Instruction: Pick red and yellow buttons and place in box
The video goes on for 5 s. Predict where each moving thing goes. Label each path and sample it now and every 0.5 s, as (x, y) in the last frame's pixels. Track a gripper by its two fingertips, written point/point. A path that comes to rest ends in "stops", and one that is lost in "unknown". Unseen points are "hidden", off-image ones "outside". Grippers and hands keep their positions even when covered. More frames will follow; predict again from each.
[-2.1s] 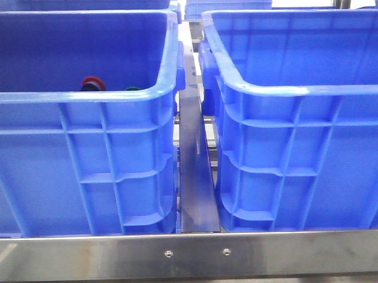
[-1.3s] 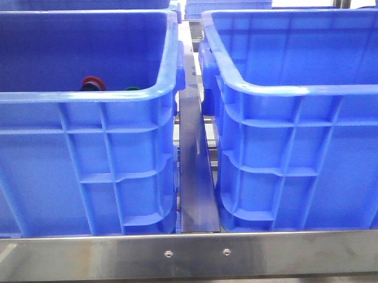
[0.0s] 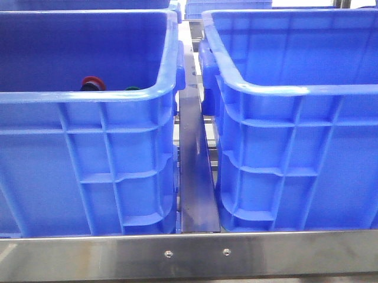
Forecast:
red mushroom push button: (90, 89) (90, 89) (90, 89) (90, 89) (89, 90) (85, 78) (84, 57) (105, 1) hidden hidden hidden
left gripper: outside outside (33, 45)/(94, 50) (51, 93)/(106, 97) (54, 105)/(102, 107) (65, 93)/(91, 95) (67, 70)/(87, 73) (93, 2)/(108, 4) outside outside outside

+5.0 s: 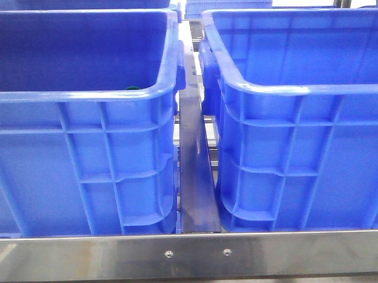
red mushroom push button: hidden hidden hidden hidden hidden hidden hidden hidden (281, 2) (306, 21) (313, 60)

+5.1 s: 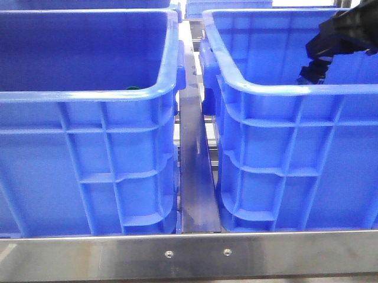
red mushroom push button: (315, 68) (309, 81) (307, 86) stops
right gripper: (308, 51)/(317, 54) (299, 67)/(310, 70) (301, 57)/(318, 57) (338, 22)/(352, 19) outside outside outside outside outside outside outside

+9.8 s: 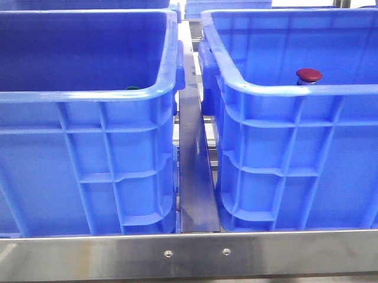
yellow mushroom push button: hidden hidden hidden hidden (373, 72) (367, 84) hidden (371, 84) stops
right gripper: outside outside outside outside (358, 57)/(367, 60) (348, 75)/(358, 77) (344, 81)/(363, 81) outside outside outside outside

